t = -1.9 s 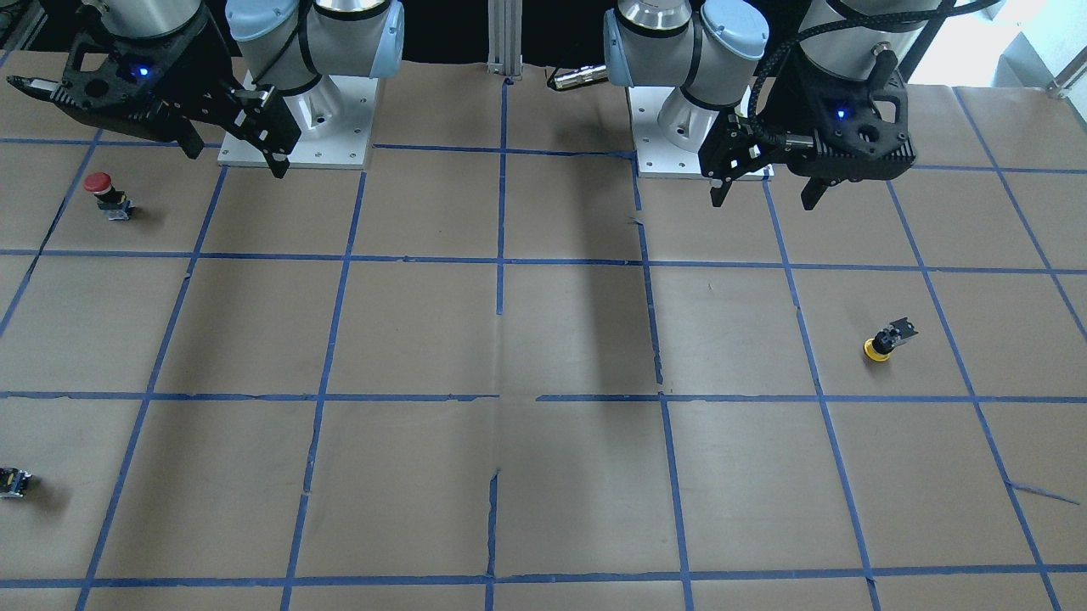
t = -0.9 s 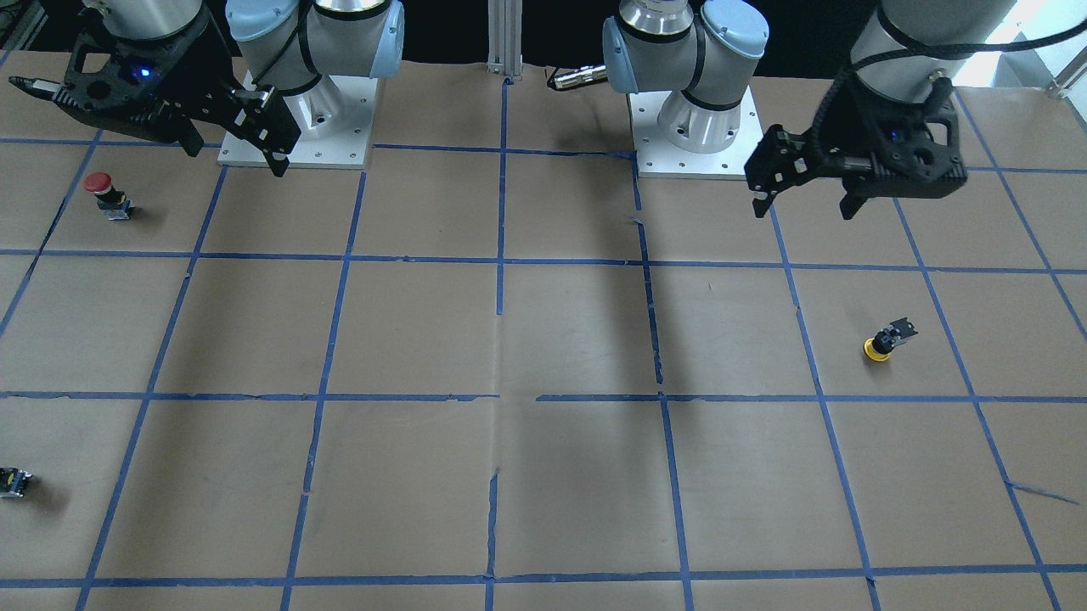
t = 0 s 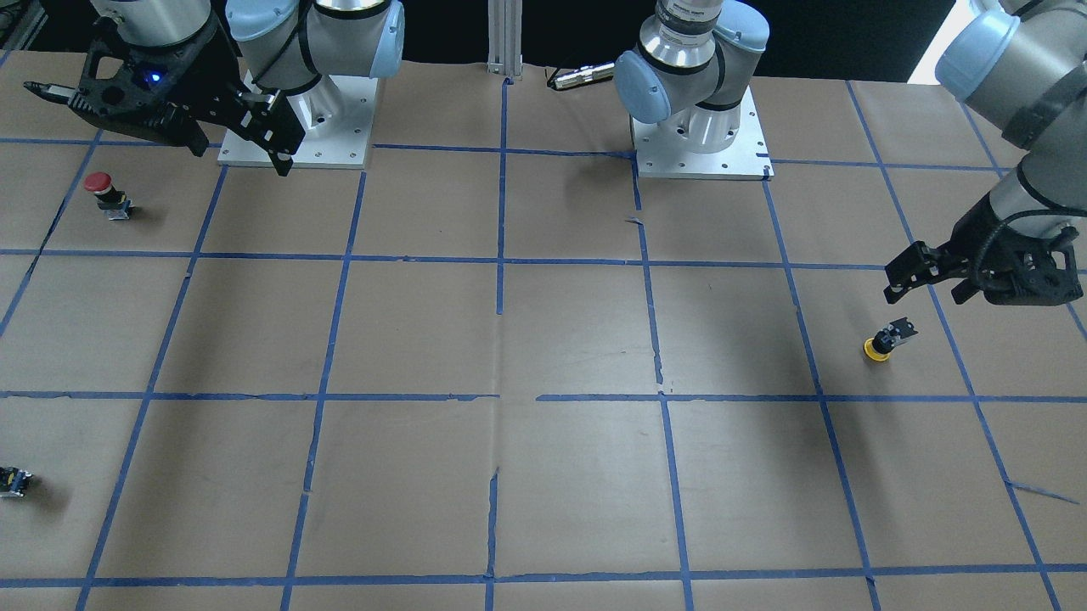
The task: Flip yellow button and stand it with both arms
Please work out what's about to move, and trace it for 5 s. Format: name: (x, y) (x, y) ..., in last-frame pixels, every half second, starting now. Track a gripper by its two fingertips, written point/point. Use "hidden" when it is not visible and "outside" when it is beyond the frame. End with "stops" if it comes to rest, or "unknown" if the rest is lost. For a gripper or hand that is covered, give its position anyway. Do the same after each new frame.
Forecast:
yellow push button: (890, 339) (890, 339) (890, 339) (890, 339) (890, 339) (890, 339) (890, 339) (851, 327) (792, 308) (658, 229) (518, 145)
robot's left gripper: (948, 298)/(886, 298) (943, 324)/(887, 326) (928, 338)/(877, 343) (918, 342)/(872, 347) (913, 341)/(869, 346) (915, 337)/(874, 343) (907, 339)/(878, 343) (892, 334)/(872, 336) (812, 313)/(793, 309) (640, 253)/(626, 238) (510, 163)/(504, 132)
robot's right gripper: (284, 170)/(209, 153) (284, 170)/(209, 153) (285, 170)/(210, 153) (285, 170)/(210, 152) (285, 169)/(210, 151) (285, 171)/(210, 153) (286, 172)/(211, 154) (286, 172)/(211, 154) (289, 171)/(214, 154) (292, 175)/(219, 159) (295, 203)/(253, 177)

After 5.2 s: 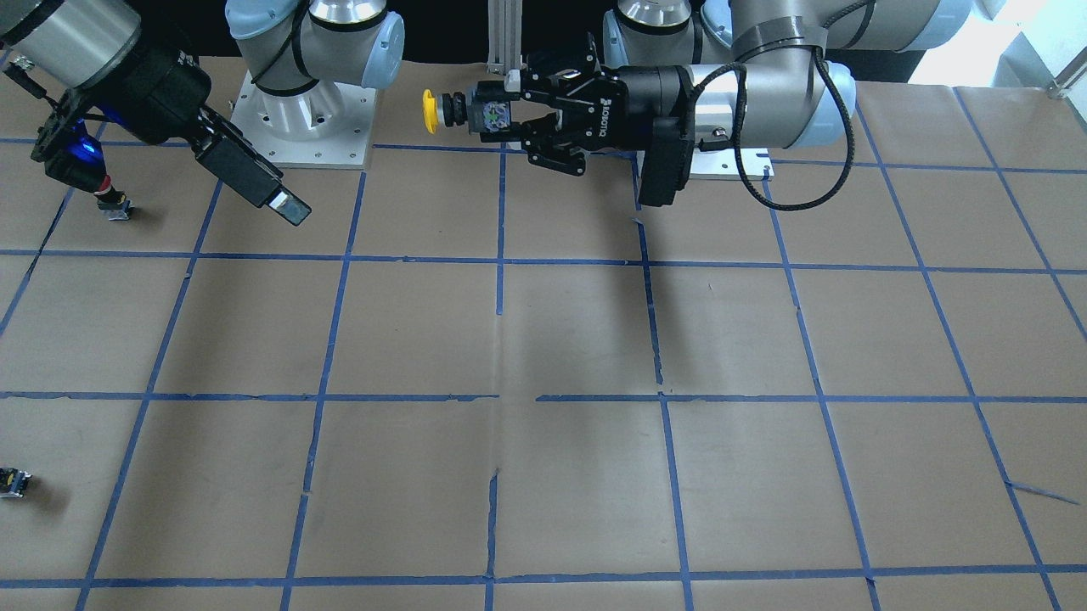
yellow push button: (467, 114) (454, 96) (445, 83) (445, 83) (445, 83) (445, 83) (445, 82) (444, 80) (418, 102) (369, 149) (254, 228)
robot's left gripper: (480, 129)/(476, 94) (455, 103)/(454, 63) (454, 101)/(453, 61) (453, 101)/(453, 60) (453, 101)/(452, 60) (453, 100)/(452, 59) (453, 99)/(452, 59) (454, 100)/(453, 57) (467, 120)/(466, 30) (493, 165)/(469, 90) (544, 236)/(498, 189)
robot's right gripper: (303, 212)/(276, 181) (329, 193)/(328, 155) (381, 148)/(381, 110) (408, 134)/(404, 94) (410, 115)/(407, 75) (413, 95)/(409, 57) (420, 92)/(417, 67) (420, 91)/(418, 73) (409, 100)/(407, 82) (315, 177)/(302, 166) (209, 248)/(181, 247)

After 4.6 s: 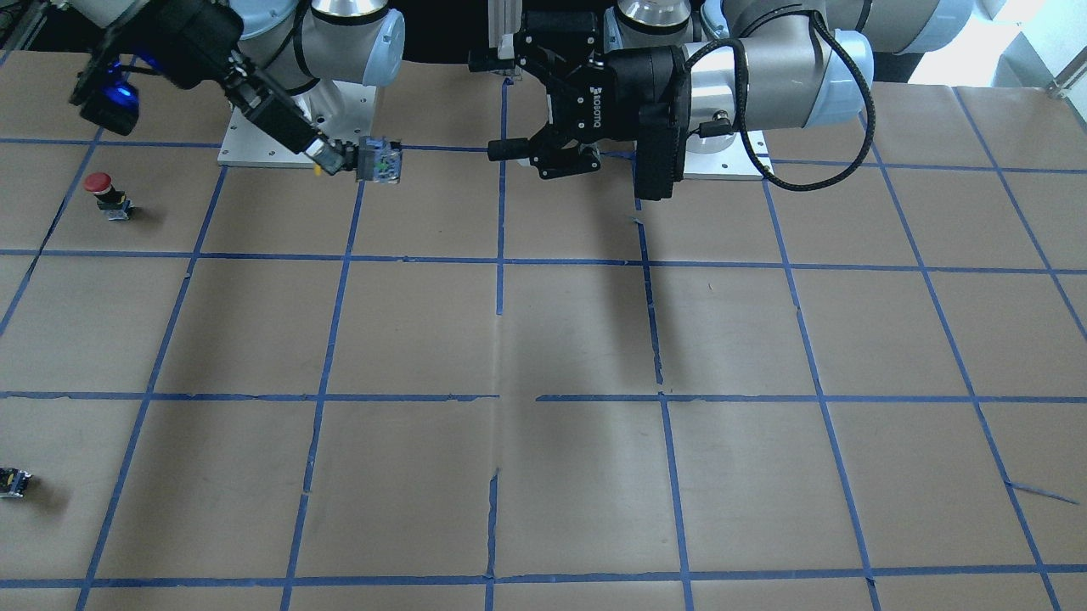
yellow push button: (358, 160) (225, 247) (117, 311) (82, 312) (57, 323) (43, 331) (48, 332) (55, 331) stops
robot's left gripper: (502, 183)/(472, 115) (561, 246)/(510, 204) (673, 246)/(605, 234) (778, 198)/(699, 203) (792, 189)/(712, 195) (770, 200)/(693, 198) (764, 205)/(688, 200) (777, 203)/(701, 200) (782, 177)/(703, 171) stops
robot's right gripper: (286, 192)/(270, 183) (192, 266)/(162, 267) (126, 312)/(92, 322) (95, 306)/(64, 322) (65, 314)/(35, 330) (50, 322)/(20, 338) (56, 322)/(27, 339) (66, 320)/(38, 336) (77, 310)/(32, 337) (56, 281)/outside (46, 262)/outside

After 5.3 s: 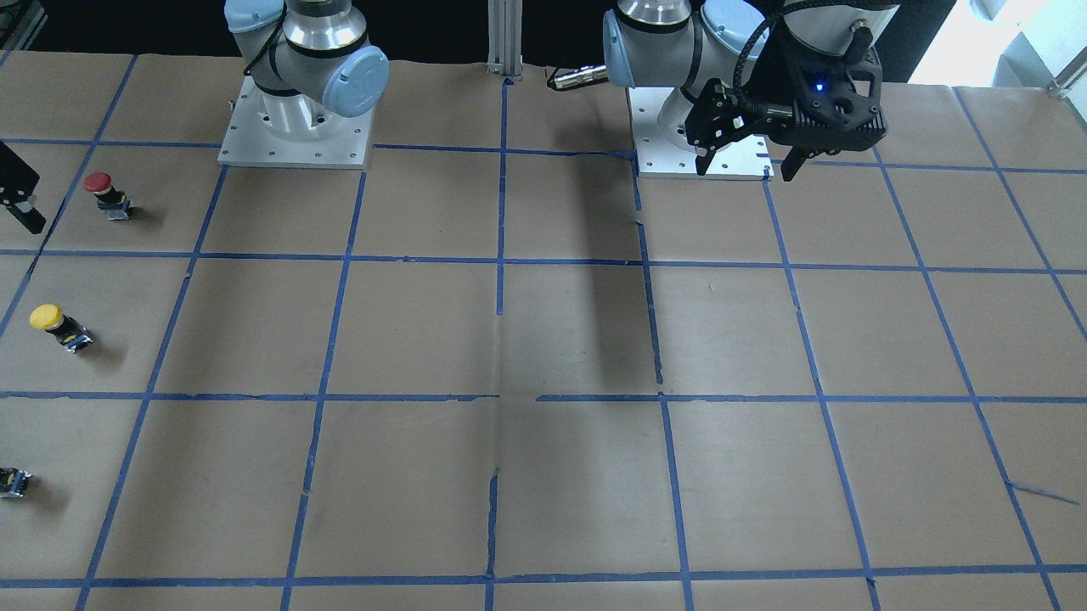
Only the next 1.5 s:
robot's right gripper: (43, 234)/outside (119, 212)/(37, 210) (245, 205)/(169, 191) (276, 193)/(198, 179)

